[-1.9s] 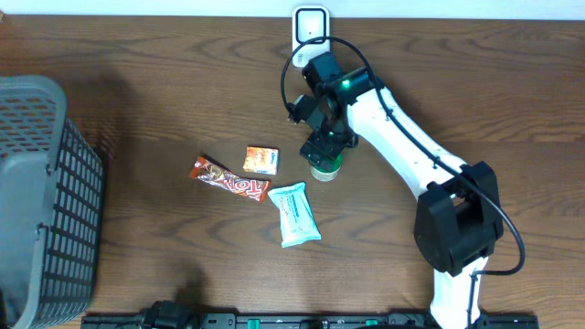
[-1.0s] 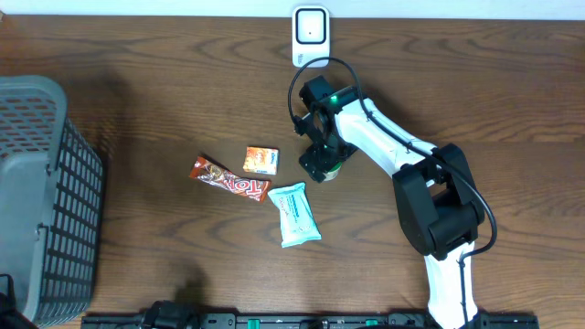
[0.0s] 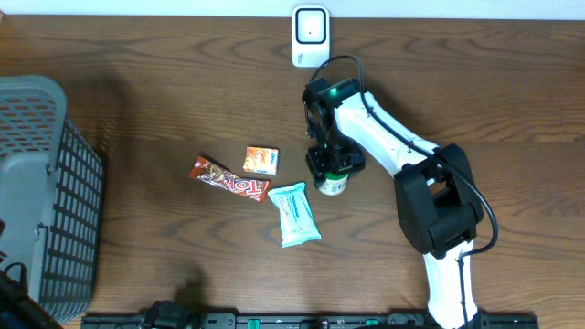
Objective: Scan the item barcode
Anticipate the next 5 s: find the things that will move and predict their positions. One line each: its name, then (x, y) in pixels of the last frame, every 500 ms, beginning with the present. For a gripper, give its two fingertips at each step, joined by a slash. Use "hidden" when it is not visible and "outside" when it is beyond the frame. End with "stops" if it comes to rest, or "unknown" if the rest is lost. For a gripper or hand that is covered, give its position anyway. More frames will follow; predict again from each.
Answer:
white jar with green lid: (334, 179) (323, 193) (322, 193) (321, 192) (323, 184) (330, 171) (330, 171) (330, 172) (330, 179) (334, 192) (334, 195)
robot's right gripper: (319, 185)/(343, 178) (308, 199)/(337, 195) (300, 191)/(338, 183) (304, 199)/(335, 193) (301, 174)/(330, 168) (316, 160)/(357, 157) (309, 157)/(352, 157) (305, 179)/(345, 178) (312, 179)/(338, 178) (317, 198)/(343, 202) (318, 207)/(343, 213)

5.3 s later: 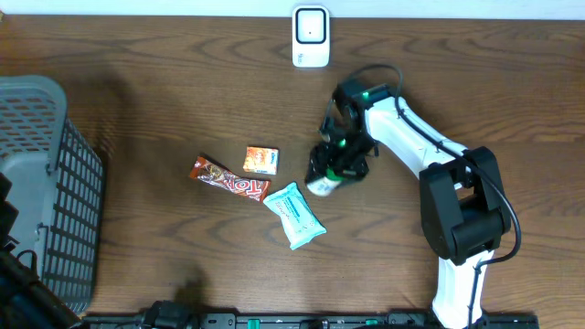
white jar with green lid: (326, 180) hidden hidden (318, 15) (330, 12) hidden (582, 151) (578, 173) stops
robot's right gripper: (307, 179)/(330, 182) (305, 69)/(331, 66) (309, 10)/(337, 6) (305, 17)/(331, 12) (346, 32)/(373, 27) (536, 62)/(568, 73) (582, 141)/outside (569, 167)/outside outside (334, 119)/(370, 109) (297, 165)/(317, 150)

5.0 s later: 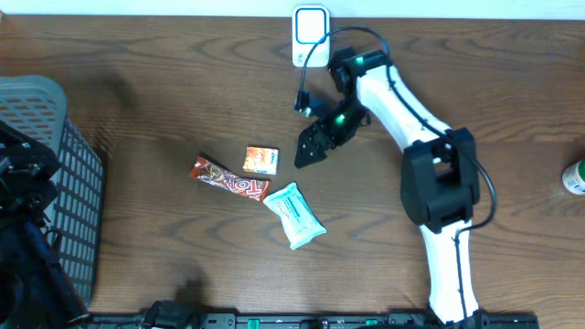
light teal wipes packet: (295, 216) (295, 216) (291, 235) (297, 211) (298, 207) (298, 207) (296, 216) (293, 228) (292, 223) (295, 209) (296, 201)
robot's left gripper: outside outside outside outside outside outside outside outside outside outside/(23, 129) (220, 163)/(221, 162)
robot's right gripper: (297, 165)/(317, 150) (282, 200)/(294, 181) (299, 214)/(299, 214) (327, 144)/(327, 144) (300, 173)/(323, 148) (301, 180)/(318, 161) (289, 202)/(302, 184) (298, 215)/(298, 215) (306, 186)/(306, 186) (312, 158)/(330, 146) (313, 143)/(342, 126)

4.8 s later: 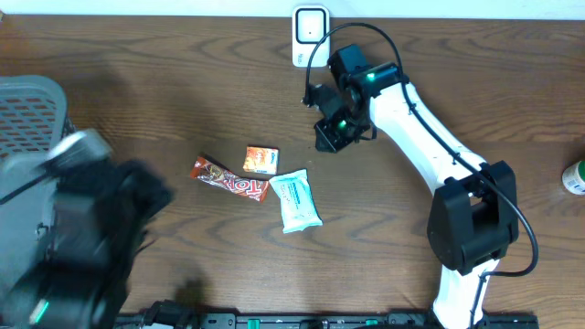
light teal wipes packet: (296, 201) (296, 201) (296, 201) (296, 202) (296, 205) (299, 201) (325, 175) (373, 153) (332, 161) (324, 162) hidden
robot's left gripper: (141, 159)/(142, 158) (258, 178)/(259, 178) (274, 207)/(275, 206) (288, 212)/(289, 212) (287, 213)/(287, 212) (284, 212)/(287, 210) (283, 207)/(293, 200) (282, 185)/(297, 178) (219, 143)/(247, 136) (141, 135)/(176, 125) (34, 139)/(74, 118)
robot's right gripper: (318, 146)/(325, 142) (306, 149)/(329, 138) (286, 165)/(303, 155) (286, 178)/(298, 168) (300, 189)/(300, 189) (305, 186)/(305, 186) (331, 156)/(331, 156) (387, 126)/(387, 126) (329, 140)/(329, 140) (345, 140)/(345, 140) (293, 190)/(300, 182)

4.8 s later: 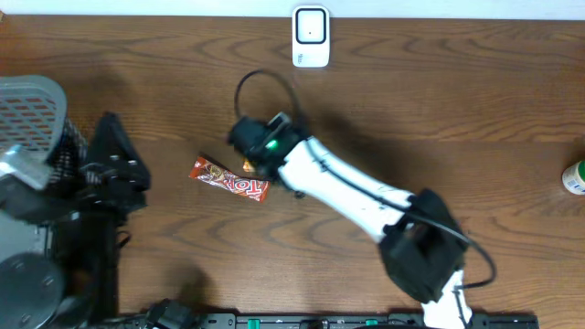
light teal wipes packet: hidden (302, 191) (302, 191) (301, 194) (300, 196) (305, 193) (312, 188) (314, 186) (311, 190) (312, 187) (313, 185)
robot's left gripper: (63, 134)/(102, 115) (14, 144)/(55, 120) (26, 153)/(70, 129) (40, 156)/(84, 134) (45, 160)/(89, 138) (54, 170)/(100, 149) (55, 171)/(101, 150) (56, 171)/(102, 151) (58, 175)/(105, 155) (60, 179)/(107, 159) (61, 181)/(108, 160)
robot's right gripper: (312, 159)/(314, 158) (253, 255)/(278, 220) (254, 207)/(286, 178) (315, 140)/(315, 140) (327, 177)/(327, 177) (300, 218)/(300, 218) (330, 158)/(330, 158) (322, 189)/(322, 189) (287, 184)/(293, 182) (288, 172)/(290, 171) (313, 137)/(335, 133)

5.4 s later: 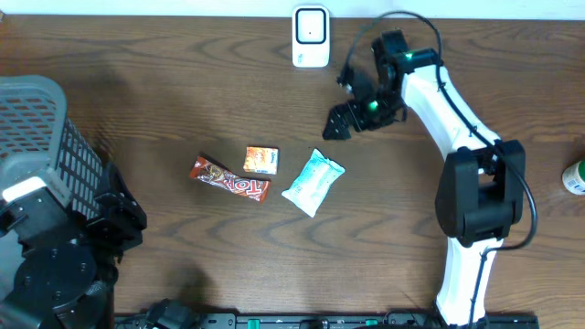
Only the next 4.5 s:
light teal wipes packet: (314, 183) (303, 193) (308, 185) (318, 172) (317, 174) (318, 174) (319, 174) stops
robot's left gripper: (64, 186)/(111, 166) (64, 198)/(119, 172) (66, 209)/(122, 184) (66, 210)/(122, 184) (154, 194)/(158, 192) (272, 150)/(273, 150) (301, 172)/(302, 171) (303, 178)/(304, 177) stops
robot's right gripper: (325, 136)/(354, 127) (306, 177)/(325, 168) (303, 196)/(303, 196) (327, 159)/(327, 159) (342, 147)/(342, 147) (330, 148)/(354, 140) (327, 152)/(352, 147) (322, 147)/(342, 154) (313, 166)/(323, 170) (329, 162)/(337, 168)

